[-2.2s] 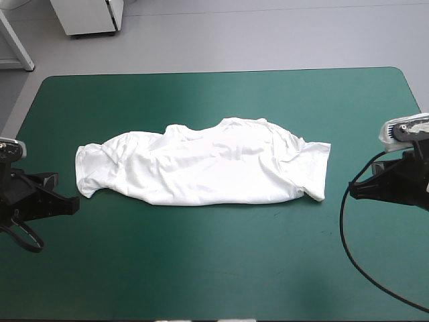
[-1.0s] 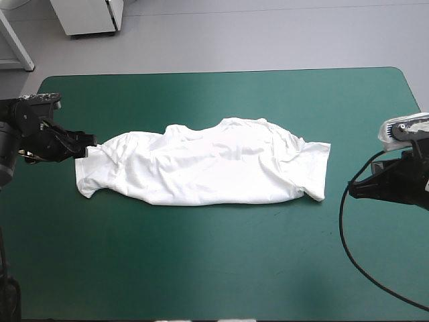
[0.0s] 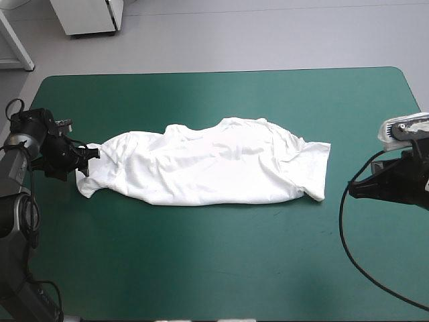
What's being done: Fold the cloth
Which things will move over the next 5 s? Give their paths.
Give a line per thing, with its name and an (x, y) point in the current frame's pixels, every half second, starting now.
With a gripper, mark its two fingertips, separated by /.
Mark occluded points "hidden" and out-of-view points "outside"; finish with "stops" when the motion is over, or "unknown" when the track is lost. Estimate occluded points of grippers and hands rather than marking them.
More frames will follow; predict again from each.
white T-shirt: (208, 166) (208, 166) (208, 166) (208, 166) (208, 166) (208, 166) (208, 166) (207, 154) (213, 143) (223, 135) (228, 141)
left gripper: (87, 176)/(65, 180) (88, 176)/(75, 178) (87, 174)/(82, 175) (86, 174)/(82, 175) (87, 173)/(83, 174) (88, 172)/(84, 173) (88, 172)/(84, 172) (85, 124)/(81, 126) outside outside outside
right gripper: (373, 165)/(380, 164) (373, 165)/(380, 164) (359, 153)/(369, 151) (328, 172)/(347, 172) (318, 163)/(342, 164) (314, 170)/(332, 171) (316, 173)/(325, 173) (325, 139)/(330, 139) outside outside outside

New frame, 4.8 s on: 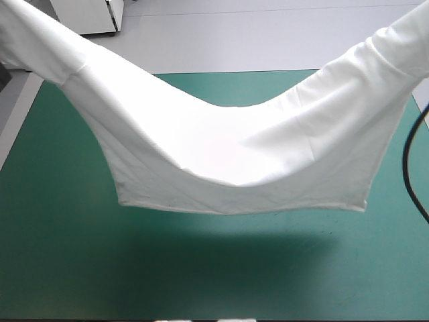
white T-shirt: (229, 131) (226, 153) (222, 175) (220, 193) stops
left gripper: outside outside outside (131, 90)/(127, 91) (138, 109)/(132, 111) (143, 111)/(126, 112) (119, 146)/(102, 144) (95, 181)/(78, 177) (96, 215)/(79, 212) (102, 248)/(84, 248) (108, 279)/(89, 281)
right gripper: outside outside outside (309, 91)/(314, 92) (304, 101)/(310, 101) (303, 109)/(320, 111) (323, 108)/(334, 123) (344, 107)/(348, 135) (348, 130)/(355, 149) (349, 156)/(362, 163) (349, 183)/(367, 179)

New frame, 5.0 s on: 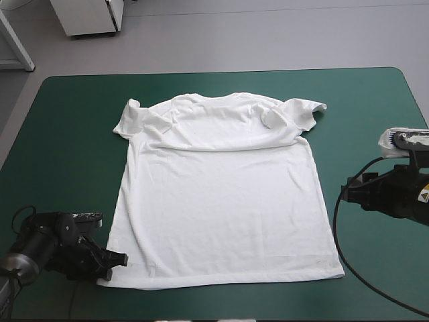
white T-shirt: (220, 194) (220, 194) (220, 194) (220, 194) (220, 194) (220, 192) (220, 166) (220, 133) (220, 111) (226, 180) (221, 97)
left gripper: (108, 279)/(88, 281) (109, 277)/(96, 279) (110, 276)/(104, 276) (112, 274)/(107, 275) (114, 272)/(109, 273) (117, 259)/(112, 260) (113, 205)/(108, 207) (84, 110)/(80, 113) outside (38, 0)/(31, 0) outside
right gripper: (350, 180)/(367, 176) (342, 214)/(362, 213) (335, 248)/(357, 250) (331, 268)/(352, 271) (330, 272)/(339, 273) (324, 262)/(329, 262) (334, 206)/(339, 206) (379, 109)/(384, 111) outside (389, 0)/(396, 0) outside

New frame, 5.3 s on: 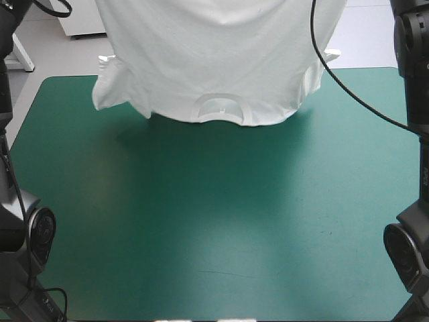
white T-shirt: (218, 40) (231, 78) (235, 100) (236, 128) (236, 171) (235, 197) (235, 201) stops
left gripper: outside (135, 34)/(131, 35) (156, 95)/(151, 96) (145, 169)/(140, 169) (127, 239)/(122, 240) (118, 280)/(114, 282) (128, 286)/(118, 282) (132, 242)/(115, 232) (148, 177)/(124, 175) (152, 169)/(135, 168) (153, 171)/(145, 171)
right gripper: outside (315, 54)/(320, 54) (309, 107)/(314, 108) (326, 179)/(331, 179) (341, 233)/(346, 233) (344, 267)/(349, 268) (344, 267)/(350, 279) (356, 223)/(363, 249) (347, 202)/(369, 207) (337, 184)/(361, 186) (328, 166)/(352, 168)

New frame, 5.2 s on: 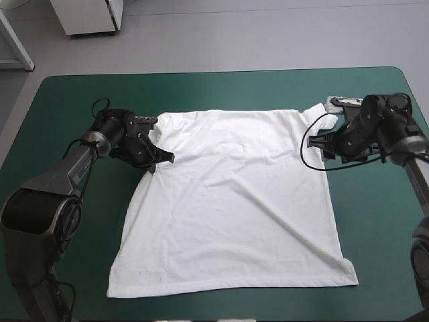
white T-shirt: (235, 201) (235, 201) (235, 201) (235, 199) (233, 161) (232, 114) (228, 104) (230, 96) (234, 94) (232, 151) (233, 182)
left gripper: (153, 172)/(149, 172) (156, 171)/(152, 171) (157, 171)/(153, 171) (159, 159)/(155, 159) (143, 117)/(139, 118) (118, 63)/(113, 66) (107, 31)/(102, 34) (134, 34)/(129, 36) (145, 81)/(140, 83) (137, 174)/(132, 175) (136, 217)/(127, 217)
right gripper: (325, 160)/(349, 162) (314, 161)/(333, 162) (312, 164)/(326, 165) (313, 163)/(320, 163) (329, 116)/(334, 117) (354, 61)/(358, 63) (368, 30)/(373, 32) (343, 43)/(347, 44) (325, 85)/(330, 86) (330, 183)/(335, 184) (330, 222)/(344, 222)

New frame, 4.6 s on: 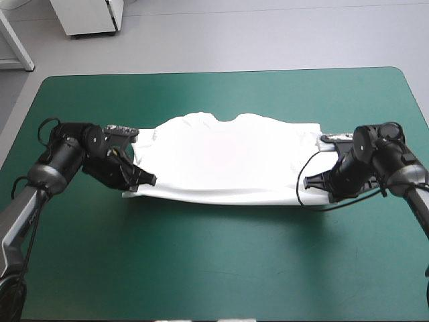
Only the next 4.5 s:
white T-shirt: (232, 162) (233, 187) (235, 211) (235, 211) (235, 211) (235, 211) (235, 211) (235, 211) (233, 211) (231, 211)
left gripper: (135, 191)/(131, 191) (136, 223)/(126, 223) (136, 251)/(121, 253) (126, 197)/(115, 216) (121, 179)/(110, 201) (121, 174)/(110, 197) (121, 170)/(111, 193) stops
right gripper: (331, 201)/(336, 201) (330, 226)/(346, 226) (329, 249)/(357, 250) (343, 208)/(371, 209) (345, 197)/(372, 200) (341, 201)/(362, 204) (343, 205)/(356, 207) (347, 204)/(354, 205) (329, 198)/(334, 199) (295, 201)/(300, 203)

